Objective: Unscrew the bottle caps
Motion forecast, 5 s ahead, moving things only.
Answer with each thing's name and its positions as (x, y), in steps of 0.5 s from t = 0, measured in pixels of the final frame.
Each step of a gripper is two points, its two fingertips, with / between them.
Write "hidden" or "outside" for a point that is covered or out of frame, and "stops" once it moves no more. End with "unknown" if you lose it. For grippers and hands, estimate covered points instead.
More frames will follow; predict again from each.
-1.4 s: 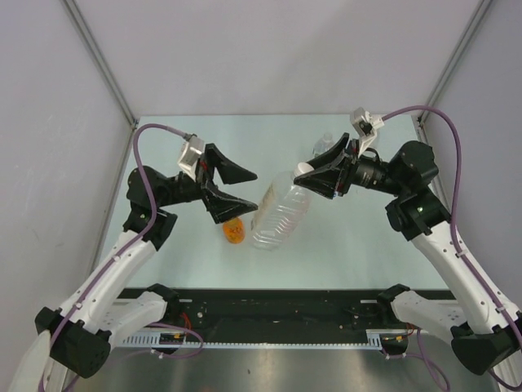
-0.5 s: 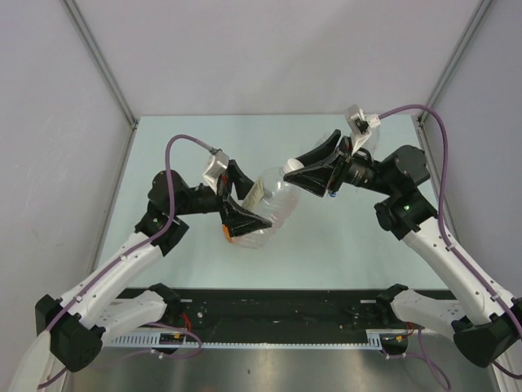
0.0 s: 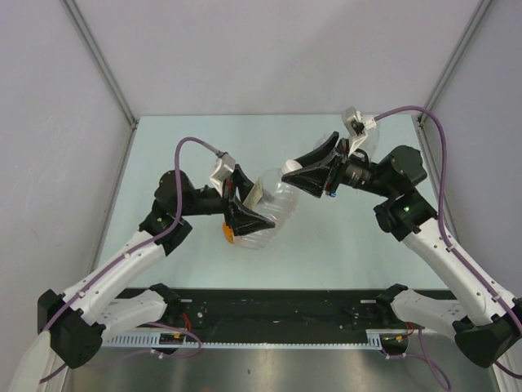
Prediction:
large clear plastic bottle: (264, 207) (263, 199) (262, 191) (261, 185) (261, 186) (262, 187) (258, 193) (265, 210) (264, 230) (263, 239) (263, 235)
white bottle cap: (292, 168) (288, 162) (284, 157) (281, 152) (282, 154) (283, 155) (282, 159) (287, 171) (294, 194) (298, 208) (297, 205)
robot's left gripper: (275, 201)/(275, 223) (272, 200)/(276, 222) (255, 181)/(276, 201) (249, 179)/(273, 196) (250, 180)/(274, 198) (251, 181)/(275, 199) (249, 185)/(272, 205) (267, 201)/(277, 227) (278, 225)/(270, 251) (280, 236)/(263, 260) (279, 238)/(262, 261)
robot's right gripper: (283, 175)/(285, 165) (294, 158)/(306, 141) (301, 145)/(323, 145) (285, 152)/(306, 152) (280, 151)/(295, 151) (281, 152)/(290, 152) (279, 157)/(287, 155) (281, 172)/(285, 163) (289, 201)/(288, 186) (295, 220)/(290, 202) (296, 223)/(290, 205)

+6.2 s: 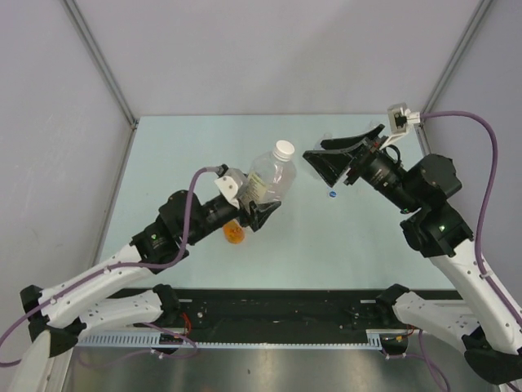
large clear plastic bottle: (265, 184) (265, 180) (266, 180) (266, 182) (264, 192) (267, 221) (271, 238) (273, 239) (275, 231) (271, 209) (257, 175)
white bottle cap: (284, 149) (285, 149) (286, 151) (287, 154) (287, 162) (298, 187) (308, 212) (314, 224) (318, 219) (328, 193) (342, 141)
robot's left gripper: (260, 178)/(280, 201) (254, 178)/(277, 197) (254, 179)/(278, 198) (254, 180)/(277, 200) (255, 185)/(276, 207) (277, 212)/(276, 241) (286, 237)/(266, 259) (289, 237)/(265, 258) (290, 228)/(268, 250) (291, 213)/(275, 235) (257, 169)/(269, 187)
robot's right gripper: (305, 152)/(322, 141) (285, 152)/(303, 147) (281, 149)/(298, 147) (283, 150)/(292, 149) (282, 159)/(289, 154) (291, 193)/(291, 178) (306, 223)/(300, 203) (314, 235)/(306, 215) (317, 226)/(310, 207) (321, 197)/(321, 178) (333, 139)/(345, 135)

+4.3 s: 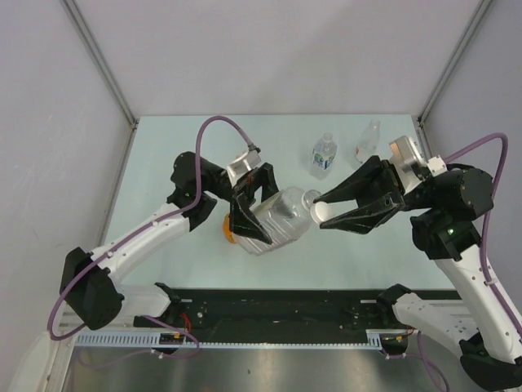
large clear plastic bottle: (275, 220) (263, 183) (231, 169) (203, 164) (204, 167) (205, 168) (206, 169) (209, 168) (255, 183) (270, 194) (272, 198)
white bottle cap: (321, 212) (342, 150) (317, 166) (290, 194) (290, 198) stops
robot's left gripper: (291, 218)/(273, 240) (275, 183)/(277, 205) (219, 159)/(242, 169) (196, 164)/(222, 170) (197, 168)/(222, 174) (198, 169)/(223, 175) (199, 171)/(224, 176) (201, 171)/(226, 176) (259, 178)/(270, 196) (275, 187)/(276, 210) (280, 192)/(280, 213)
robot's right gripper: (320, 220)/(315, 200) (336, 143)/(346, 134) (301, 165)/(314, 162) (287, 187)/(298, 186) (288, 197)/(298, 196) (283, 194)/(293, 194) (281, 195)/(295, 194) (274, 180)/(293, 179) (295, 143)/(317, 141) (303, 163)/(318, 151) (296, 168)/(311, 155)

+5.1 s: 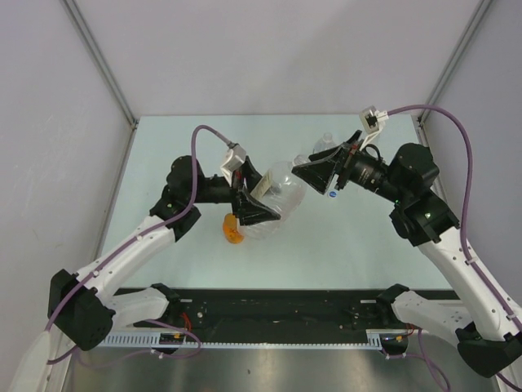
large clear plastic bottle: (272, 198) (275, 203) (276, 203) (281, 191) (286, 175) (274, 157) (272, 150) stops
robot's left gripper: (280, 194)/(280, 215) (281, 198)/(281, 220) (282, 198)/(282, 220) (272, 184)/(282, 208) (200, 155)/(228, 171) (179, 163)/(212, 166) (173, 169)/(206, 171) (175, 172)/(208, 175) (179, 172)/(212, 176) stops
robot's right gripper: (294, 168)/(309, 157) (289, 173)/(301, 162) (292, 172)/(299, 166) (296, 167)/(304, 161) (300, 144)/(310, 141) (272, 129)/(285, 126) (261, 114)/(274, 112) (273, 120)/(285, 118) (272, 125)/(284, 123) (268, 126)/(289, 124) (266, 130)/(289, 127)

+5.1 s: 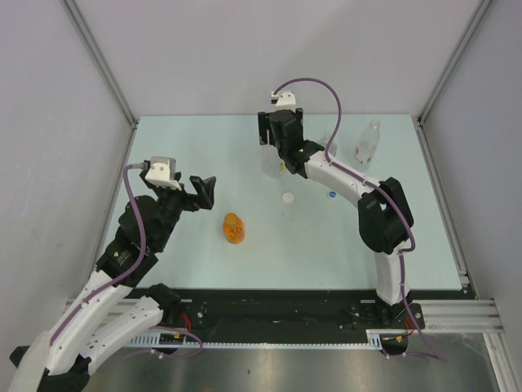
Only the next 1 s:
robot's right gripper: (266, 130)/(289, 127) (268, 133)/(292, 129) (296, 132)/(329, 130)

